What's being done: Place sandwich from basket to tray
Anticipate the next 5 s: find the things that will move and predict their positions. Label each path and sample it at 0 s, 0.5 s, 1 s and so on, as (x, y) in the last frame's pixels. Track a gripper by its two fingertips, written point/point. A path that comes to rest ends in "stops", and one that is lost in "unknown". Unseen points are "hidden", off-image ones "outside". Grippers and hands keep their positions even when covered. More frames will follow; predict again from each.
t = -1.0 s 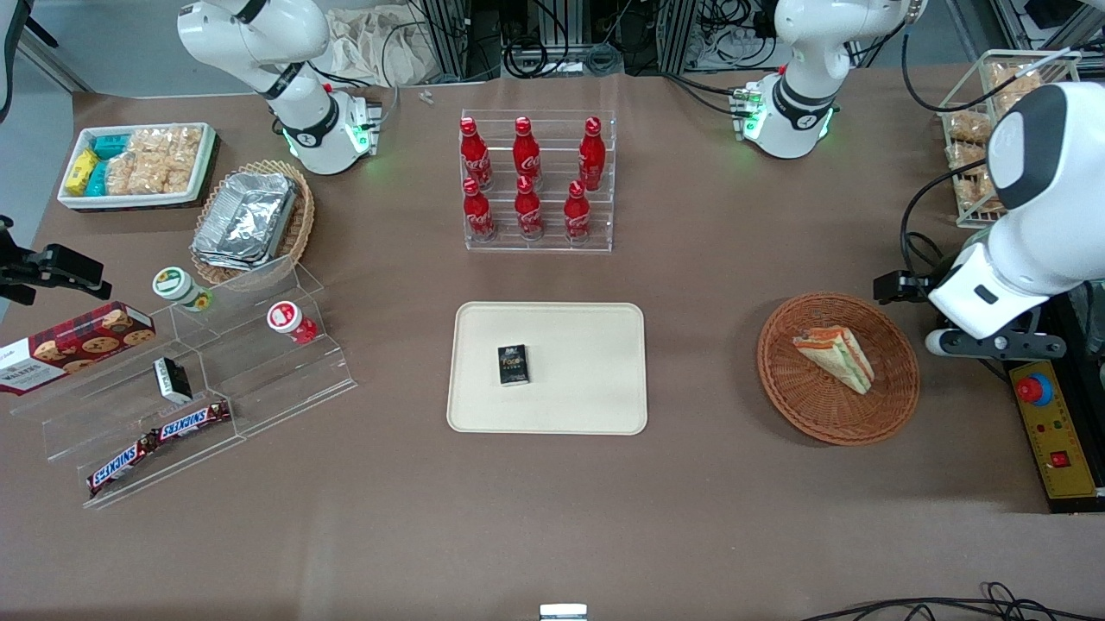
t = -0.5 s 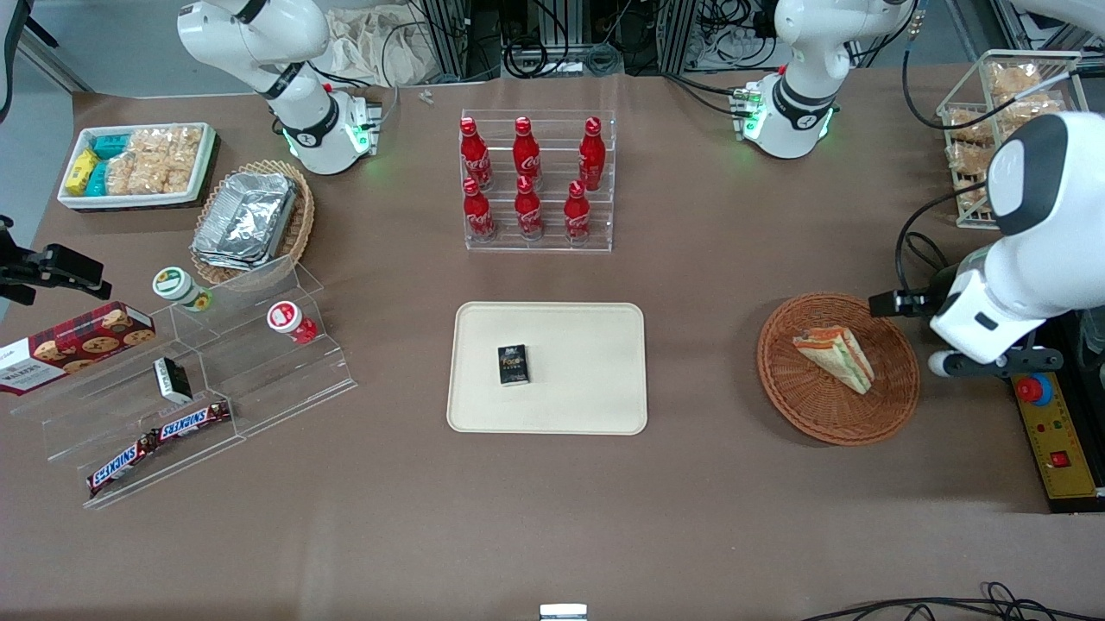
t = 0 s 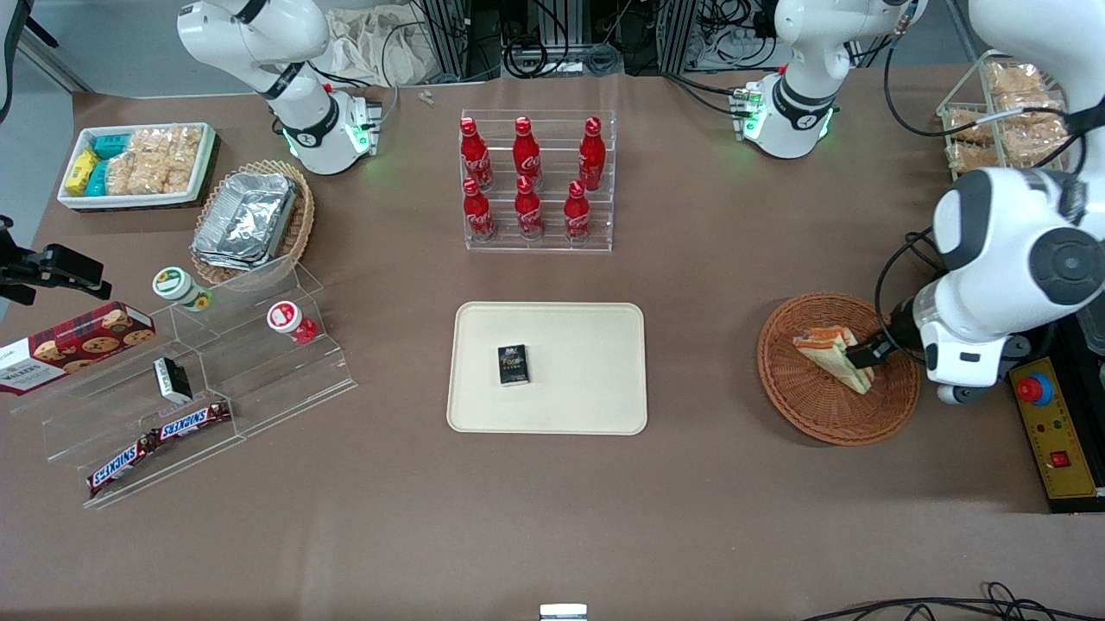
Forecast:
wrapped triangular sandwich: (837, 357) (837, 357) (837, 357) (837, 357) (832, 358) (821, 359) (778, 349) (716, 357) (654, 366) (616, 372) (616, 374)
gripper: (859, 363)/(898, 329) (841, 374)/(863, 333) (852, 379)/(870, 338) (844, 376)/(861, 336) (832, 370)/(841, 346) (828, 373)/(833, 360) (761, 343)/(770, 336) (643, 322)/(653, 321) (610, 342)/(619, 341) (612, 359)/(625, 358) (604, 365)/(649, 361)

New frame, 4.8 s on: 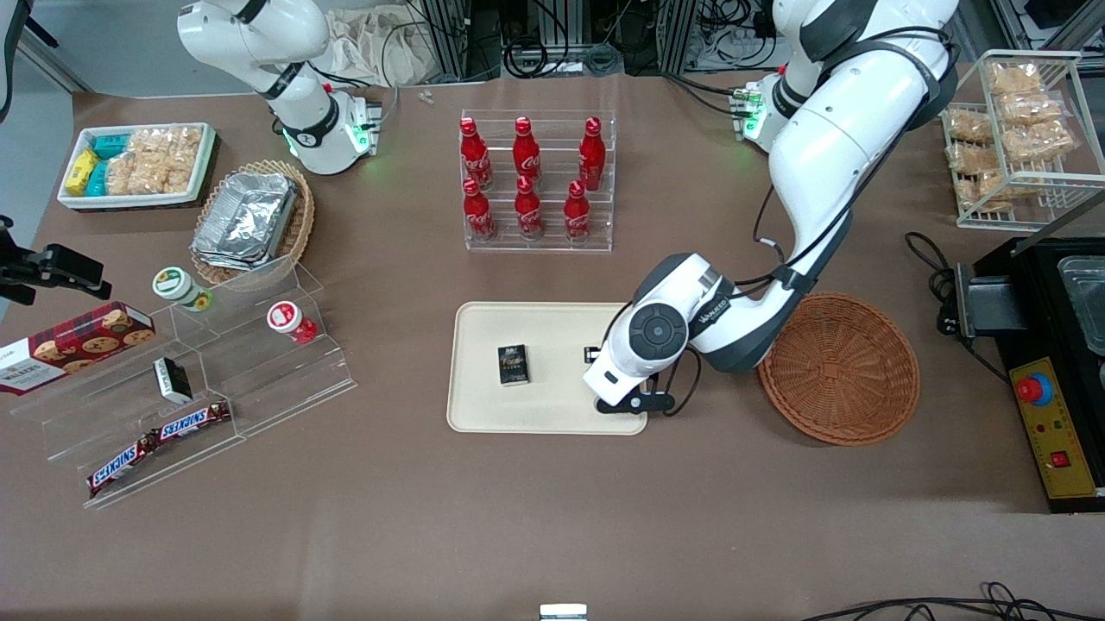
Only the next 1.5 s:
gripper: (604, 364)/(636, 361) (643, 356)/(692, 349) (747, 313)/(800, 306) (862, 269)/(920, 278)

